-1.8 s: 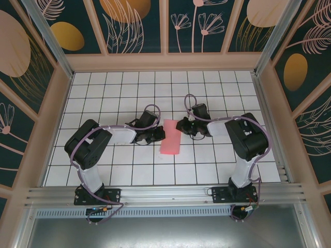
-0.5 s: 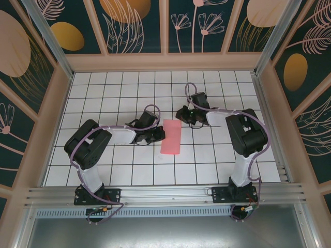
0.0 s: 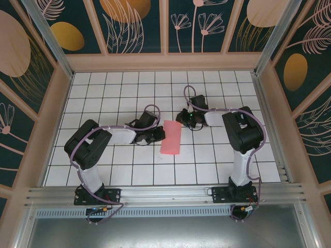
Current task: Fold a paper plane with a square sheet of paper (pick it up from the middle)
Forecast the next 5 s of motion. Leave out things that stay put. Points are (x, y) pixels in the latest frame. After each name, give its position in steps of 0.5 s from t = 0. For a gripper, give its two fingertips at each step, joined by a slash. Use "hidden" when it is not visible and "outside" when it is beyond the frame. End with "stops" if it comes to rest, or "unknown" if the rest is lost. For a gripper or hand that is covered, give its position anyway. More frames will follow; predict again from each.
robot's right gripper: (177, 120)/(178, 121) (177, 119)/(178, 120) (174, 118)/(176, 119) (177, 127)/(179, 128) (173, 129)/(175, 130) (176, 141)/(178, 142) (173, 147)/(175, 148) (176, 151)/(178, 152) (174, 153)/(176, 154) (179, 127)/(181, 129) (178, 121)/(180, 122)

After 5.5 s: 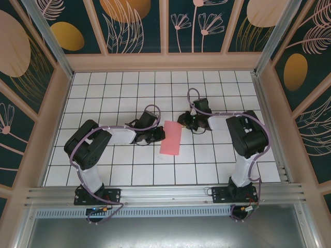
robot's left gripper: (164, 137)/(164, 137) (161, 136)/(162, 135) (157, 134)/(164, 132) (162, 137)/(168, 134) (164, 137)/(166, 136) (164, 137)/(166, 136) (165, 136)/(166, 136) (165, 135)/(166, 135) (165, 135)/(166, 135) (161, 132)/(167, 129) (152, 134)/(156, 133)
robot's right gripper: (178, 121)/(181, 123) (175, 129)/(180, 131) (178, 135)/(182, 138) (180, 137)/(184, 140) (179, 135)/(183, 138) (171, 139)/(178, 141) (162, 151)/(171, 147) (158, 152)/(167, 147) (163, 150)/(166, 148) (166, 149)/(166, 149) (174, 145)/(174, 144)

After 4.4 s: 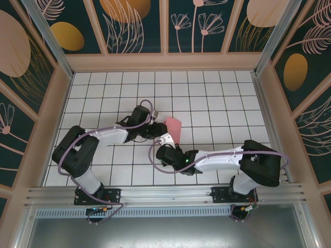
robot's left gripper: (163, 133)/(167, 131) (153, 132)/(157, 130) (159, 143)/(162, 142) (161, 150)/(164, 150) (162, 151)/(164, 150) (160, 150)/(162, 150) (157, 148)/(159, 148) stops
robot's right gripper: (165, 149)/(165, 149) (173, 145)/(173, 145) (175, 142)/(176, 142) (176, 144)/(176, 144) (175, 143)/(176, 143) (175, 142)/(175, 142) (174, 141)/(174, 141) (174, 140)/(174, 140) stops

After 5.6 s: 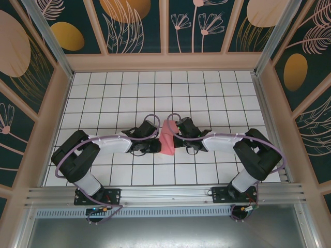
robot's left gripper: (157, 148)/(159, 148) (157, 148)/(159, 148) (157, 148)/(159, 148) (157, 148)/(159, 148) (157, 148)/(159, 148) (157, 148)/(159, 148) (156, 146)/(159, 146) (160, 130)/(162, 129) (167, 133)/(169, 132) (167, 137)/(169, 136) (165, 139)/(167, 138)

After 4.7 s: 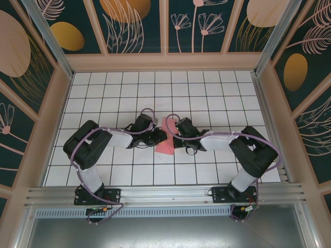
robot's right gripper: (176, 140)/(176, 140) (174, 138)/(178, 138) (168, 139)/(170, 139) (164, 146)/(165, 146) (167, 148)/(168, 148) (168, 149)/(170, 149) (171, 152)/(173, 152) (176, 154)/(177, 154) (167, 145)/(167, 145) (171, 151)/(171, 151) (175, 154)/(176, 154)

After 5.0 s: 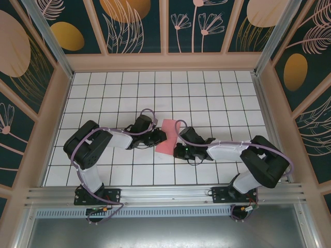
robot's left gripper: (165, 139)/(167, 138) (165, 139)/(167, 138) (165, 139)/(167, 138) (165, 139)/(167, 138) (165, 139)/(167, 138) (165, 139)/(167, 137) (169, 139)/(173, 138) (169, 141)/(171, 141) (167, 140)/(170, 139) (164, 136)/(166, 136) (157, 131)/(160, 130)
robot's right gripper: (175, 154)/(176, 154) (166, 145)/(166, 145) (169, 151)/(170, 151) (174, 156)/(175, 156) (168, 148)/(169, 149) (171, 151)/(171, 152) stops

